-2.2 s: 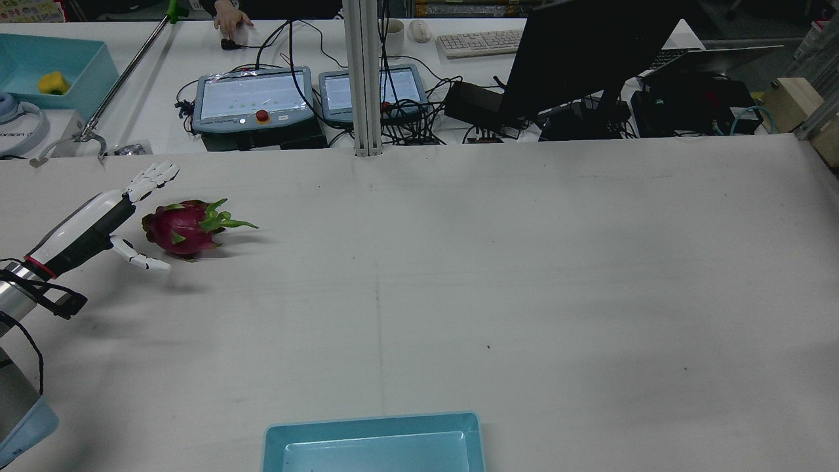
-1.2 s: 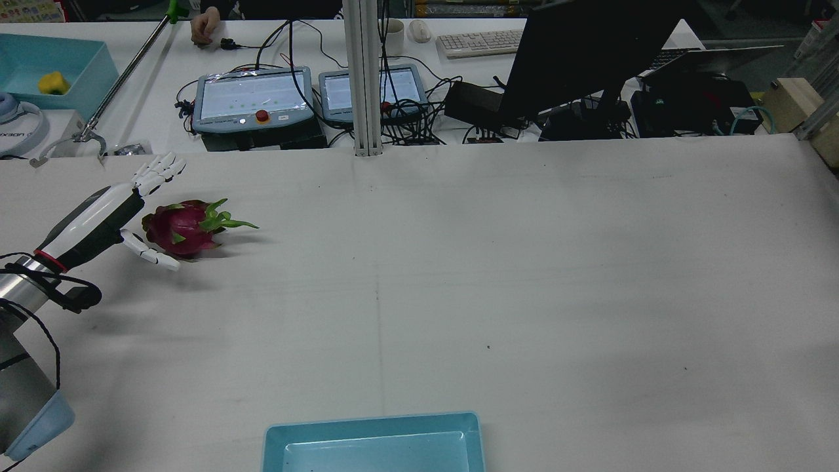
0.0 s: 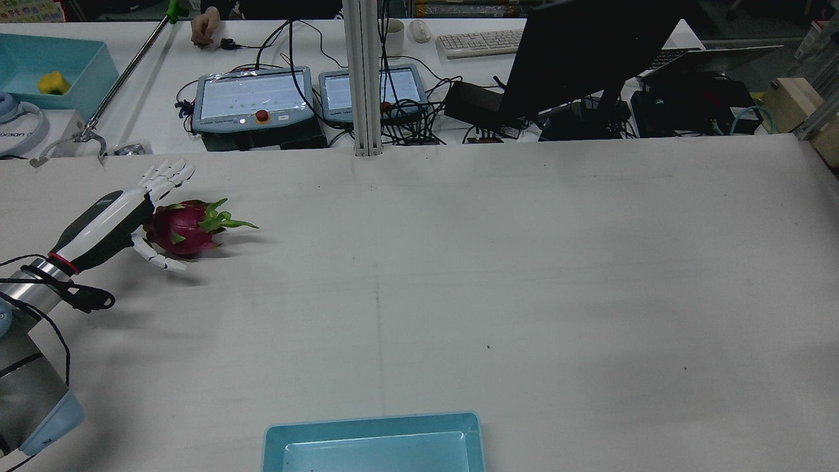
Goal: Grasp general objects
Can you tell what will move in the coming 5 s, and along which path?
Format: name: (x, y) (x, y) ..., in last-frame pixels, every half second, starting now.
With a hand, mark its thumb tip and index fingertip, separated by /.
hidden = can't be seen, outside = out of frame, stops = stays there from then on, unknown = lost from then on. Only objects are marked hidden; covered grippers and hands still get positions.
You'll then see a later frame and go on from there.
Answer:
pink dragon fruit: (189, 227) (189, 227) (192, 228) (191, 233) (185, 240) (180, 246) (167, 252) (168, 255) (174, 257) (179, 259) (188, 263)
robot hand: (186, 269)/(195, 168) (192, 267)/(199, 168) (201, 273)/(205, 176) (206, 276)/(209, 191) (207, 273)/(208, 207) (207, 270)/(207, 222) (200, 248)/(189, 229) (197, 237)/(185, 225) (195, 231)/(186, 218) (193, 225)/(187, 210) (204, 227)/(196, 213)

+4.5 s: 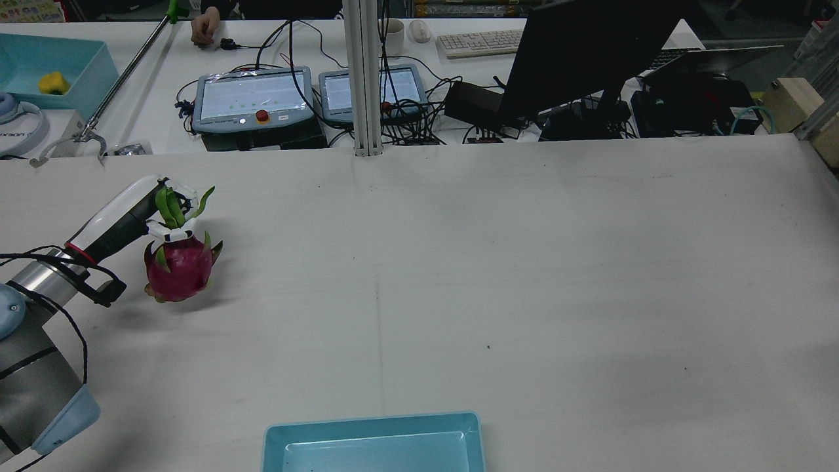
pink dragon fruit: (180, 260) (189, 263) (225, 252) (233, 258) (241, 264) (241, 274) (226, 292) (216, 320) (204, 345) (189, 377) (176, 408)
robot hand: (193, 224)/(187, 210) (204, 227)/(197, 214) (246, 215)/(237, 201) (261, 221)/(250, 207) (275, 227)/(262, 214) (280, 240)/(267, 225) (269, 264)/(257, 247) (260, 301)/(250, 277) (249, 331)/(241, 303) (235, 365)/(227, 335) (221, 399)/(214, 366)

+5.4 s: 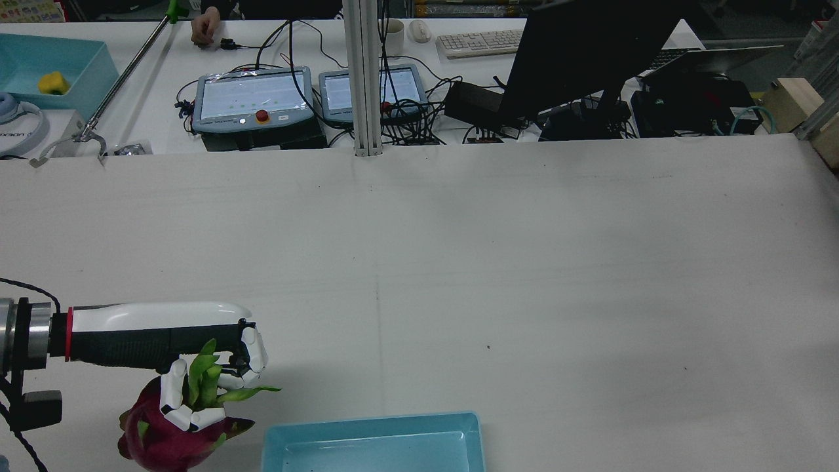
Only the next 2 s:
pink dragon fruit: (177, 420) (194, 429) (250, 464) (309, 471) (309, 469)
robot hand: (224, 413)/(218, 380) (238, 423)/(232, 391) (283, 462)/(285, 437) (304, 471)/(359, 467) (316, 471)/(417, 422)

